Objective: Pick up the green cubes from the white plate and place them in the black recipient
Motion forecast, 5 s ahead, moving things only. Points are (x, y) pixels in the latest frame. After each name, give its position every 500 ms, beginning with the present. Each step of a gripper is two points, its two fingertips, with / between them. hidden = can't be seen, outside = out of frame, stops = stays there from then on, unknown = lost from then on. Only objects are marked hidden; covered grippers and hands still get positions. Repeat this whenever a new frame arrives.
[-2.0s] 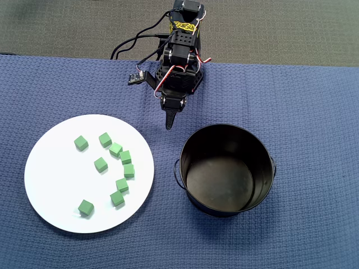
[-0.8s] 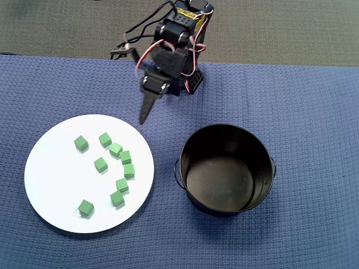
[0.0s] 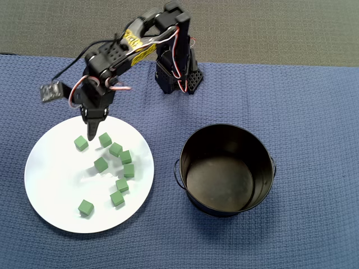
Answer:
green cube: (81, 143) (81, 143) (81, 143) (81, 143) (81, 143) (79, 141) (74, 140) (97, 127) (178, 150) (221, 170) (231, 179)
gripper: (86, 127)/(88, 135) (81, 136)/(83, 145) (80, 136)/(84, 144) (84, 134)/(94, 143) (78, 137)/(88, 146) (74, 141)/(80, 146) (70, 143)/(71, 144) (88, 124)/(88, 126) (179, 149)/(180, 150) (223, 167)/(224, 168) (176, 167)/(186, 182)

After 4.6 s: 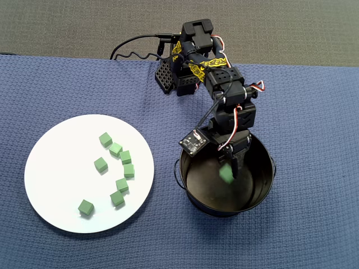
green cube: (227, 173) (232, 180) (236, 188) (241, 195) stops
green cube: (101, 165) (101, 165) (101, 165) (101, 165) (101, 164) (100, 163) (99, 162) (109, 155) (171, 147) (220, 173) (231, 176)
gripper: (224, 166)/(230, 171) (151, 166)/(158, 178) (71, 147)/(78, 156) (78, 150)/(87, 158) (88, 157)/(97, 166) (95, 161)/(103, 169) (93, 163)/(94, 164) (93, 154)/(93, 156) (179, 149)/(180, 150) (224, 159)/(235, 169) (123, 165)/(129, 175)

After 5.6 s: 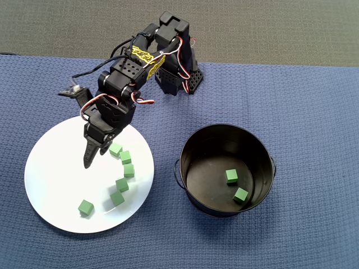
green cube: (129, 171) (129, 171) (129, 171) (129, 171) (129, 171) (129, 171) (129, 171) (129, 170) (129, 169) (129, 169) (162, 154)
gripper: (101, 158)/(93, 165) (109, 154)/(99, 163) (109, 156)/(117, 170) (112, 164)/(116, 174) (123, 165)/(127, 174) (121, 168)/(124, 176) (125, 167)/(127, 175) (126, 167)/(128, 174) (125, 168)/(127, 173) (125, 169)/(126, 170) (137, 144)/(137, 145)

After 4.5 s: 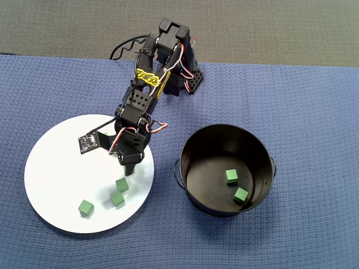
green cube: (232, 176) (232, 176) (233, 174) (242, 168) stops
green cube: (129, 169) (162, 154) (210, 175) (214, 200) (212, 203) stops
gripper: (125, 169)/(126, 170) (137, 144)/(137, 145) (214, 157)/(217, 160) (199, 159)/(205, 169) (129, 141)/(132, 149) (116, 146)/(125, 154) (124, 141)/(131, 150) (125, 143)/(130, 151) (121, 144)/(124, 152) (119, 146)/(122, 156) (120, 147)/(123, 157)

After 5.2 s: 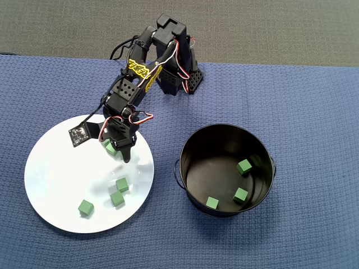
green cube: (124, 152) (124, 151) (143, 151) (175, 150) (198, 156) (215, 166) (233, 176) (240, 180) stops
gripper: (120, 147)/(124, 157) (123, 149)/(125, 155) (126, 145)/(126, 147) (148, 139)/(148, 141) (222, 157)/(227, 162) (154, 145)/(165, 162) (112, 131)/(127, 143) (106, 126)/(117, 135) (106, 129)/(115, 138) (100, 127)/(108, 135) (98, 130)/(107, 138)

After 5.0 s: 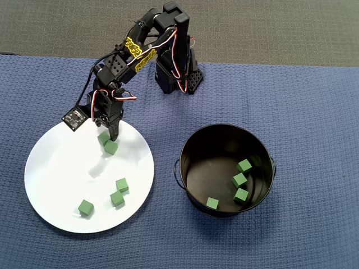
green cube: (104, 138) (104, 138) (99, 137) (95, 134) (128, 132) (161, 130) (199, 161) (223, 184) stops
gripper: (98, 130)/(107, 138) (95, 132)/(103, 141) (94, 134)/(98, 139) (94, 135)/(95, 136) (96, 132)/(97, 133) (145, 126)/(145, 128) (221, 152)/(222, 153) (156, 149)/(156, 156) (103, 151)/(95, 160) (122, 137)/(115, 154) (118, 139)/(117, 155)

